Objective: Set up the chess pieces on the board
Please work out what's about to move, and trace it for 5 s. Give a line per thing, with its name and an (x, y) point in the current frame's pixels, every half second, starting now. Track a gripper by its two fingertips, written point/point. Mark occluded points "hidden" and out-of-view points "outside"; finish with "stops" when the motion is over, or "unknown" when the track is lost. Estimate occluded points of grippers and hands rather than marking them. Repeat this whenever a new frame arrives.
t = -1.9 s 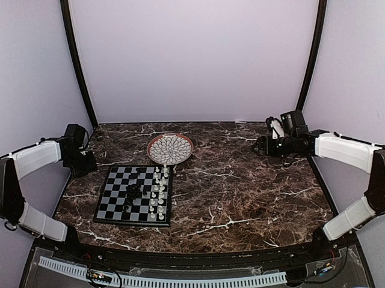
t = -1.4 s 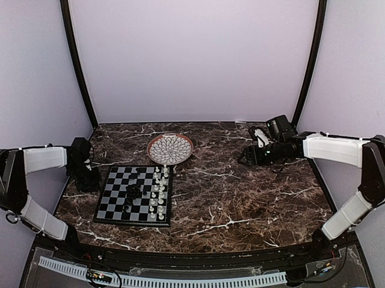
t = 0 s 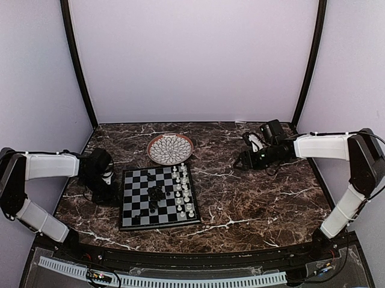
black and grey chessboard: (158, 196) (175, 193) (191, 190) (202, 188) (202, 188) (202, 188) (203, 190) (205, 192) stops
black chess piece: (138, 217) (159, 213) (181, 209) (199, 207) (209, 210) (214, 202) (222, 202) (232, 204) (235, 207) stops
black chess piece: (153, 209) (174, 205) (196, 200) (211, 197) (211, 197) (211, 197) (216, 198) (224, 197) (227, 196) stops
black chess pawn: (168, 193) (184, 188) (200, 182) (211, 178) (211, 178) (211, 178) (212, 179) stops
black chess pawn: (162, 197) (179, 192) (197, 187) (209, 184) (209, 184) (209, 184) (212, 184) (215, 185) stops
black chess piece: (150, 178) (163, 176) (175, 174) (184, 173) (184, 173) (184, 173) (184, 175) (184, 177) stops
robot's left gripper: (118, 205)/(120, 205) (130, 212)/(132, 212) (155, 216)/(157, 216) (176, 214)/(178, 214) (161, 174)/(170, 175) (153, 174)/(154, 174) (160, 181)/(161, 181) (158, 197)/(159, 197) (163, 202)/(164, 202) (158, 187)/(166, 188) (164, 173)/(172, 173)
robot's right gripper: (234, 166)/(245, 165) (237, 174)/(249, 173) (244, 186)/(256, 183) (251, 196)/(262, 196) (251, 204)/(261, 204) (249, 199)/(255, 199) (246, 195)/(252, 194) (247, 193)/(254, 192) (249, 192)/(257, 191) (247, 188)/(256, 186) (234, 207)/(243, 200)

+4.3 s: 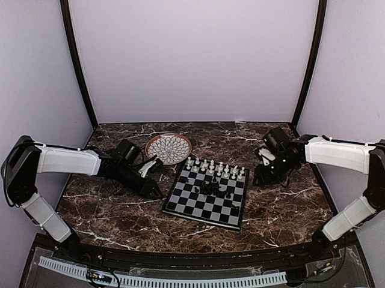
black chess piece: (235, 208) (235, 208) (235, 208) (235, 208) (232, 202) (212, 179) (203, 172) (199, 173) (190, 181) (186, 198) (187, 208)
robot's left gripper: (158, 196)/(162, 197) (164, 173)/(172, 173) (165, 173)/(172, 173) (165, 174)/(172, 174) (170, 170)/(177, 170) (188, 166)/(193, 163) (195, 170)/(198, 167) (199, 170)/(200, 169) (189, 177)/(191, 177) (185, 198)/(187, 199) (185, 205)/(187, 207)
robot's right gripper: (254, 184)/(263, 183) (235, 204)/(245, 199) (237, 210)/(243, 204) (236, 209)/(241, 205) (233, 201)/(236, 199) (207, 176)/(209, 174) (204, 174)/(206, 172) (202, 173)/(205, 171) (230, 168)/(241, 164) (232, 175)/(244, 172) (232, 176)/(244, 173)

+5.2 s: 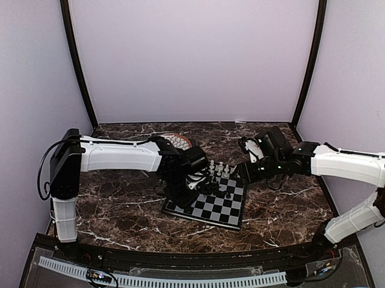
black chess piece: (228, 196) (228, 196) (228, 196) (228, 196) (228, 196) (228, 196) (228, 196) (228, 196) (228, 195) (230, 195) (232, 210)
robot's left gripper: (186, 207)/(188, 209) (187, 204)/(189, 205) (187, 205)/(189, 207) (188, 206)/(190, 207) (185, 205)/(190, 210) (182, 189)/(191, 198) (183, 163)/(194, 167) (185, 163)/(196, 168) (187, 164)/(198, 168) (189, 165)/(199, 169) (189, 167)/(199, 170)
robot's right gripper: (232, 176)/(244, 173) (232, 178)/(244, 174) (231, 180)/(243, 176) (230, 182)/(241, 179) (227, 185)/(239, 181) (225, 180)/(236, 176) (227, 193)/(236, 188) (228, 197)/(232, 194) (229, 194)/(230, 193) (232, 194)/(233, 193) (231, 212)/(232, 211)

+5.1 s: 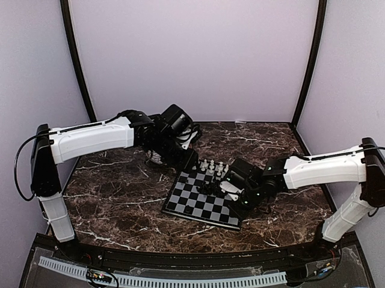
black chess pawn: (214, 179) (214, 179) (214, 179) (214, 179) (214, 179) (214, 179) (214, 178) (215, 177) (215, 175) (236, 196) (236, 205)
robot's left gripper: (189, 167)/(199, 171) (188, 168)/(198, 172) (188, 170)/(198, 173) (188, 170)/(198, 173) (189, 169)/(197, 172) (181, 167)/(191, 169) (177, 175)/(188, 177) (176, 176)/(187, 178) (177, 176)/(187, 178) (179, 175)/(189, 177) (182, 176)/(191, 179)
robot's right gripper: (232, 214)/(233, 213) (232, 216)/(233, 214) (232, 218)/(234, 217) (232, 220)/(237, 214) (224, 185)/(229, 182) (215, 175)/(219, 172) (213, 175)/(217, 173) (215, 178)/(218, 176) (217, 172)/(218, 172) (235, 190)/(236, 189) (239, 206)/(240, 205)

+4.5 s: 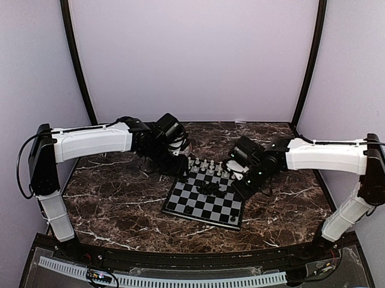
black chess pawn: (238, 197) (236, 206) (235, 211) stops
black chess pawn: (217, 184) (217, 184) (217, 184) (217, 184) (217, 184) (217, 184) (217, 184) (217, 184) (217, 184) (224, 178) (225, 195)
robot's right gripper: (237, 195)/(238, 194) (239, 206)/(240, 205) (235, 208)/(236, 207) (235, 210)/(236, 210) (231, 208)/(236, 204) (230, 180)/(233, 178) (216, 179)/(220, 176) (216, 183)/(219, 182) (216, 181)/(217, 181) (223, 171)/(223, 170) (223, 203)/(224, 203)

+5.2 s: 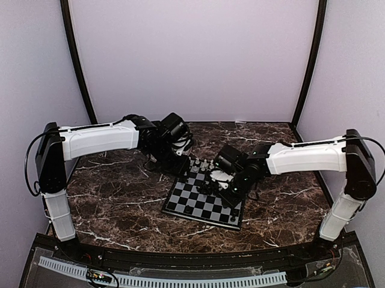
black chess piece: (183, 179) (183, 179) (183, 179) (183, 179) (183, 179) (183, 179) (183, 180) (183, 181) (183, 181) (183, 177) (186, 147)
robot's left gripper: (179, 174)/(189, 177) (179, 174)/(189, 177) (179, 174)/(188, 177) (177, 172)/(187, 176) (176, 175)/(182, 182) (181, 173)/(184, 180) (186, 175)/(188, 182) (185, 179)/(186, 184) (183, 180)/(184, 184) (184, 179)/(185, 182) (187, 145)/(189, 147)
robot's right gripper: (224, 204)/(225, 204) (225, 208)/(226, 207) (224, 210)/(226, 207) (219, 195)/(223, 192) (225, 193)/(230, 190) (232, 194)/(236, 191) (234, 197)/(238, 193) (234, 197)/(238, 194) (233, 198)/(237, 195) (231, 186)/(235, 183) (216, 138)/(223, 140)

